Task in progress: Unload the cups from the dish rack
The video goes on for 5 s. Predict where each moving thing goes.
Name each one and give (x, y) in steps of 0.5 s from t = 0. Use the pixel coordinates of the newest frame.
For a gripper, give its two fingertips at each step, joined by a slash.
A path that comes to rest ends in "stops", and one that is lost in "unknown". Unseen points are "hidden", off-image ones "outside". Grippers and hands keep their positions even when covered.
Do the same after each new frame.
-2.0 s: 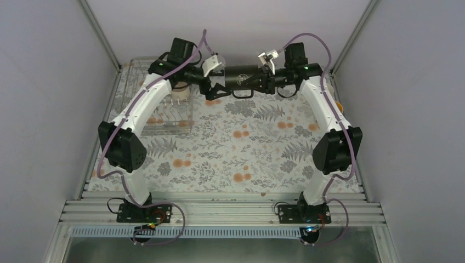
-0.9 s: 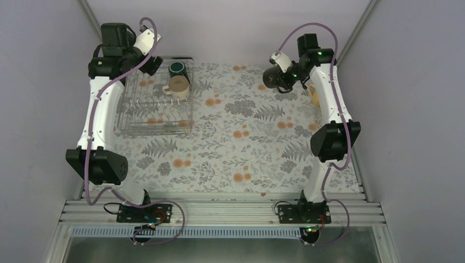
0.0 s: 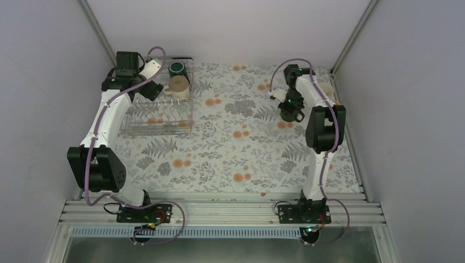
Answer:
cream mug: (178, 88) (178, 88) (178, 88) (178, 88) (178, 88) (178, 88) (178, 88) (178, 86) (197, 56) (223, 37) (249, 46)
robot's left gripper: (139, 72)/(159, 88) (138, 73)/(157, 89) (143, 66)/(161, 81) (150, 69)/(163, 85) (160, 69)/(166, 86) (165, 82)/(168, 96) (168, 89)/(168, 93) (166, 86)/(167, 89) (167, 38)/(169, 41) (212, 46)/(213, 50) (238, 55)/(238, 59)
robot's right gripper: (287, 116)/(288, 114) (287, 122)/(288, 121) (285, 122)/(298, 109) (282, 96)/(297, 80) (275, 102)/(290, 87) (275, 102)/(290, 86) (272, 101)/(287, 85) (270, 99)/(285, 83) (260, 94)/(267, 77) (265, 67)/(263, 50) (262, 61)/(258, 49)

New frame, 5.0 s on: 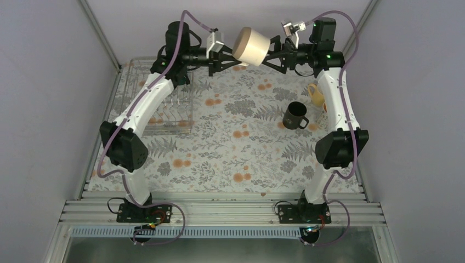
cream mug: (251, 47) (254, 51) (253, 55) (257, 56) (256, 54) (256, 62) (264, 95) (264, 112) stops
robot's left gripper: (240, 56)/(240, 60) (244, 59)/(244, 62) (246, 67)/(245, 70) (251, 63)/(245, 81) (223, 50)/(225, 73) (173, 20)/(191, 45) (152, 39)/(167, 60) (149, 40)/(163, 59) (167, 58)/(178, 76) (180, 55)/(183, 74) (178, 69)/(176, 83)
robot's right gripper: (262, 61)/(258, 48) (263, 63)/(260, 49) (263, 52)/(262, 49) (262, 50)/(262, 50) (271, 41)/(271, 41) (262, 57)/(262, 56) (270, 92)/(271, 91) (268, 106)/(269, 105) (265, 112)/(272, 104) (261, 105)/(274, 91) (260, 105)/(273, 90)

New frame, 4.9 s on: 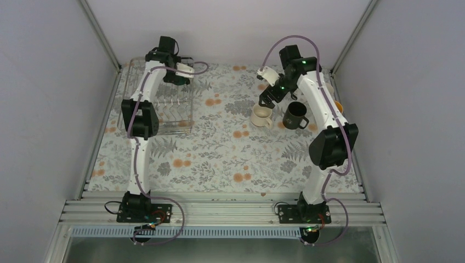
dark green mug: (179, 73) (179, 74) (181, 74) (182, 76) (181, 76) (180, 77) (175, 82) (169, 84) (180, 69) (190, 53) (210, 61)
robot's left gripper: (178, 66)/(176, 80) (181, 68)/(178, 82) (183, 63)/(180, 78) (188, 65)/(184, 80) (189, 65)/(185, 80) (188, 71)/(186, 80) (185, 76)/(184, 79) (176, 72)/(176, 74) (167, 42)/(168, 44) (186, 33)/(187, 35) (211, 43)/(211, 45)
robot's right gripper: (260, 105)/(273, 90) (260, 109)/(273, 94) (260, 109)/(272, 95) (259, 109)/(271, 94) (259, 109)/(271, 94) (258, 110)/(270, 96) (258, 110)/(270, 96) (258, 107)/(270, 92) (253, 102)/(263, 87) (241, 86)/(246, 70) (231, 81)/(234, 64)

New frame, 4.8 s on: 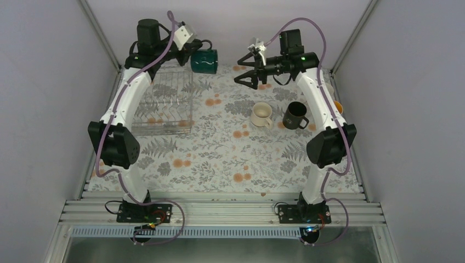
dark green mug: (204, 60) (218, 62) (221, 64) (228, 69) (237, 85) (242, 114) (232, 112) stops
robot's left gripper: (201, 42)/(202, 44) (216, 44)/(217, 46) (222, 45)/(223, 47) (219, 39)/(228, 61) (190, 36)/(207, 60) (140, 43)/(165, 56) (127, 57)/(153, 68) (125, 65)/(151, 73) (116, 78)/(142, 85) (115, 106)/(141, 107) (124, 112)/(149, 114)
robot's right gripper: (235, 80)/(239, 63) (226, 82)/(229, 65) (220, 78)/(222, 71) (225, 79)/(225, 77) (233, 91)/(234, 90) (242, 125)/(242, 124) (228, 117)/(229, 116) (225, 123)/(229, 115) (222, 114)/(230, 94) (261, 109)/(282, 93) (287, 124)/(313, 121)

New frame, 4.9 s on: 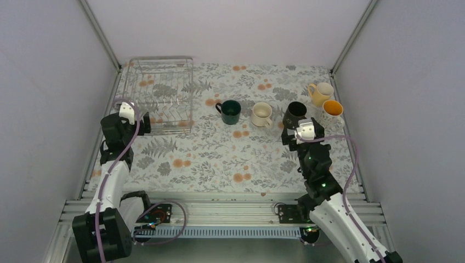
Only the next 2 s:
robot's left gripper: (123, 112)/(148, 113) (131, 124)/(154, 127) (129, 124)/(154, 127) (128, 125)/(153, 129) (130, 129)/(156, 134)
robot's right gripper: (286, 123)/(312, 119) (292, 129)/(318, 130) (286, 137)/(310, 137) stops

